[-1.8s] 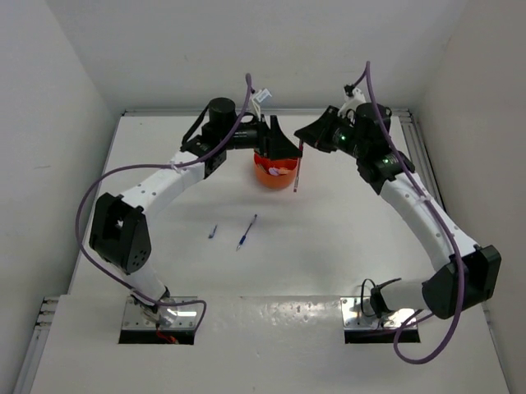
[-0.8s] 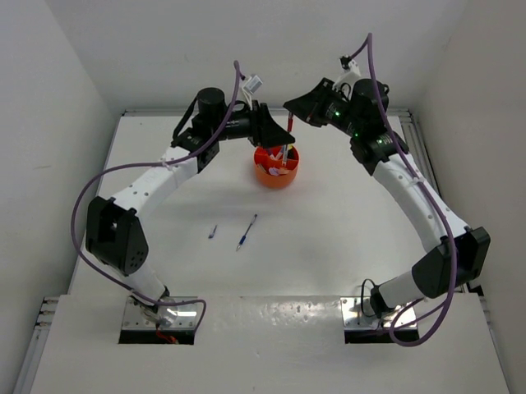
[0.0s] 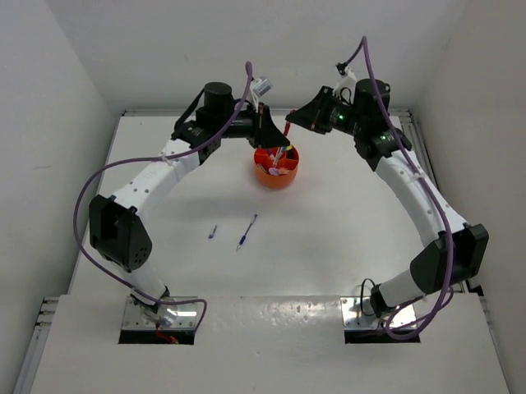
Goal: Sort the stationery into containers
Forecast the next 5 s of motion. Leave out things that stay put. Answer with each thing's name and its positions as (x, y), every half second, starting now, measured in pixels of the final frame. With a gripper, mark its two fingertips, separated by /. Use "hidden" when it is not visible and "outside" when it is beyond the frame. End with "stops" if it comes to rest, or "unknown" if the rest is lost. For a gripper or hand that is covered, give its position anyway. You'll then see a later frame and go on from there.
red pen: (283, 140) (278, 126) (273, 119) (268, 121) (267, 135) (265, 148) (258, 152) (255, 158) stops
blue pen cap: (213, 232) (213, 232) (213, 232) (213, 232) (213, 232) (213, 232) (213, 232) hidden hidden (213, 227) (229, 204)
robot's left gripper: (288, 141)/(290, 142) (234, 121)/(251, 127) (185, 117)/(208, 122) (178, 120)/(202, 125) (176, 127)/(201, 133) (174, 137)/(198, 143) (195, 169)/(217, 186) (198, 223)/(212, 233) (200, 233)/(213, 240) (205, 231)/(212, 234) (217, 225)/(219, 226)
robot's right gripper: (288, 117)/(289, 117) (292, 102)/(293, 102) (272, 105)/(273, 105) (269, 102)/(270, 101) (267, 119)/(268, 119) (261, 131)/(268, 128) (273, 113)/(283, 108) (313, 142)/(324, 138) (319, 150)/(329, 147) (319, 151)/(329, 147) (316, 153)/(324, 150)

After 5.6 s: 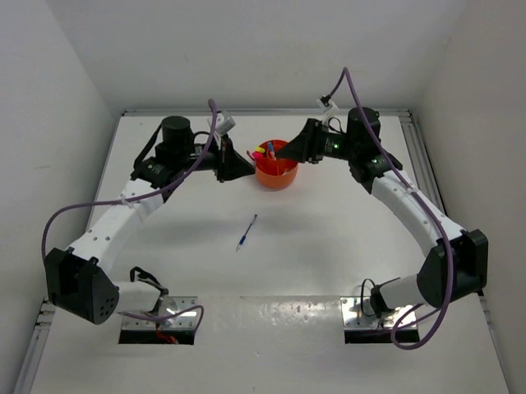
blue pen cap: (254, 167) hidden hidden hidden (267, 153) hidden hidden hidden (217, 156) (183, 149) (175, 151)
robot's left gripper: (254, 168)/(255, 170) (262, 169)/(263, 171) (262, 166)/(264, 168) (264, 169)/(265, 171) (249, 159)/(262, 172) (257, 157)/(264, 166) (266, 162)/(268, 164) (266, 166)/(267, 167) (221, 163)/(223, 163) (182, 153)/(184, 153) (179, 158)/(181, 158)
robot's right gripper: (276, 153)/(282, 153) (259, 161)/(263, 158) (262, 161)/(264, 160) (261, 159)/(262, 159) (266, 146)/(267, 146) (263, 144)/(264, 144) (258, 151)/(259, 151) (258, 152)/(262, 151) (269, 165)/(279, 167) (254, 219)/(267, 220) (248, 216)/(261, 218)

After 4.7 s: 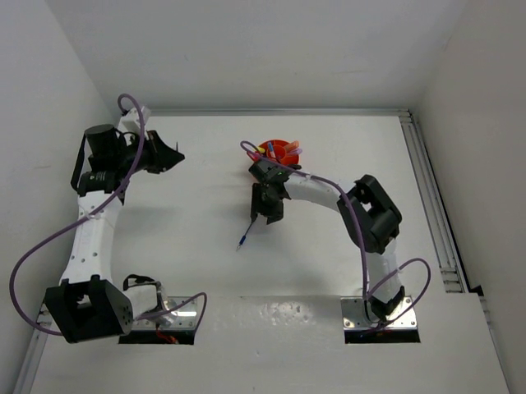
blue pen: (247, 232) (247, 232) (262, 239) (299, 236) (319, 195) (319, 195) (319, 195) (318, 195) (315, 156) (297, 100) (277, 97)
blue pen cap: (178, 149) (173, 153) (171, 157) (172, 159) (174, 162) (176, 164) (178, 165) (178, 166) (202, 167) (238, 172) (251, 167)
robot's left gripper: (181, 155)/(183, 155) (178, 158)/(180, 159) (174, 162)/(176, 162) (176, 165)/(178, 166) (179, 169)/(181, 169) (181, 170)/(183, 170) (182, 171)/(184, 171) (181, 173)/(183, 173) (200, 170)/(202, 171) (247, 178)/(248, 181) (258, 175)/(258, 178)
robot's right gripper: (254, 220)/(267, 222) (251, 219)/(262, 220) (259, 219)/(261, 219) (301, 220)/(302, 220) (325, 173)/(326, 173) (323, 185)/(332, 187) (318, 194)/(323, 196) (319, 197)/(320, 198) (313, 172)/(314, 172) (296, 92)/(296, 92) (273, 103)/(273, 102)

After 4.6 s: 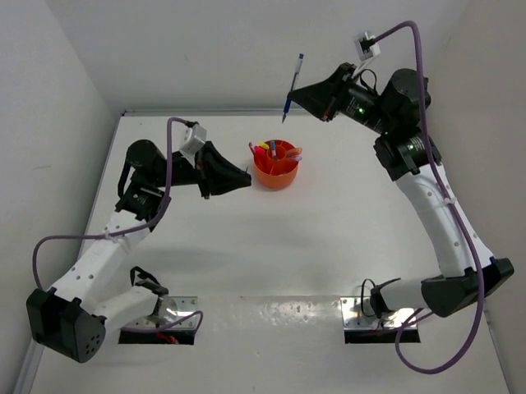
blue pen: (293, 89) (272, 99) (255, 110) (253, 117) (254, 118) (255, 120) (257, 120) (256, 126) (256, 132) stops
blue pen cap: (246, 173) (252, 166) (254, 165) (253, 163) stops
robot's left gripper: (251, 178)/(251, 181) (259, 172)/(259, 175) (263, 171)/(263, 174) (262, 165)/(262, 168) (263, 163)/(263, 166) (263, 163)/(263, 166) (263, 163)/(263, 165) (262, 161)/(262, 164) (261, 161)/(260, 163) (262, 161)/(262, 163) (262, 154)/(262, 157)
robot's right gripper: (290, 92)/(291, 92) (270, 103)/(271, 103) (253, 113)/(253, 113) (251, 121)/(252, 120) (253, 122)/(253, 121) (254, 123)/(254, 122) (255, 122)/(256, 121) (252, 132)/(252, 132) (254, 136)/(254, 135) (254, 135)/(254, 135) (249, 151)/(253, 140)

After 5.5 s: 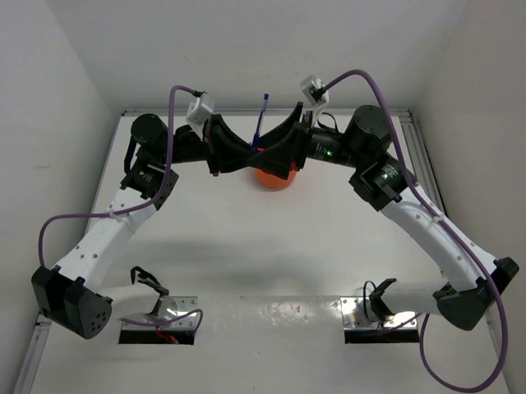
blue pen: (260, 127) (264, 132) (264, 132) (263, 132) (263, 134) (264, 136) (264, 136) (260, 146) (265, 151) (268, 151) (259, 166)
blue pen cap: hidden (257, 158) (257, 159) (259, 159) (259, 161) (260, 162) (259, 162) (258, 172) (263, 175) (266, 173) (259, 187)
robot's left gripper: (263, 154)/(263, 157) (267, 159)/(267, 162) (267, 159)/(267, 163) (268, 161)/(268, 163) (269, 163)/(269, 165) (269, 162)/(268, 165) (268, 159)/(268, 162) (266, 136)/(269, 159) (241, 135)/(252, 161) (233, 150)/(239, 183) (257, 178)/(254, 194)
robot's right gripper: (248, 157)/(254, 141) (253, 128)/(259, 115) (256, 108)/(257, 107) (252, 111)/(253, 109) (254, 114)/(255, 112) (253, 114)/(254, 113) (253, 113)/(254, 112) (247, 129)/(247, 127) (266, 106)/(267, 105) (259, 131)/(260, 131) (244, 150)/(244, 150)

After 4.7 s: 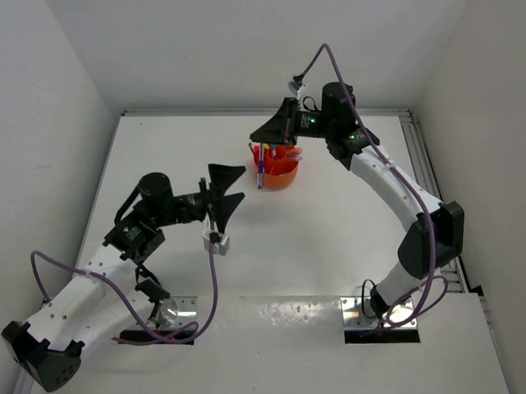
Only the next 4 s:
blue pen: (261, 160) (257, 169) (254, 176) (257, 173) (254, 150) (254, 141) (257, 146) (261, 152) (265, 157)
blue pen cap: (261, 181) (258, 190) (256, 198) hidden hidden hidden hidden (256, 138) (262, 148)
robot's left gripper: (246, 169)/(245, 194) (259, 181)/(256, 194) (265, 192)/(262, 197) (269, 190)/(269, 193) (250, 114)/(252, 115) (250, 112)/(252, 113) (254, 126)/(256, 126) (260, 132)/(262, 133) (244, 133)/(264, 139)
robot's right gripper: (252, 136)/(252, 137) (243, 153)/(244, 154) (241, 155)/(242, 155) (271, 101)/(278, 112) (319, 89)/(326, 102) (325, 92)/(333, 103) (329, 96)/(336, 107) (331, 103)/(337, 114) (340, 109)/(350, 119)

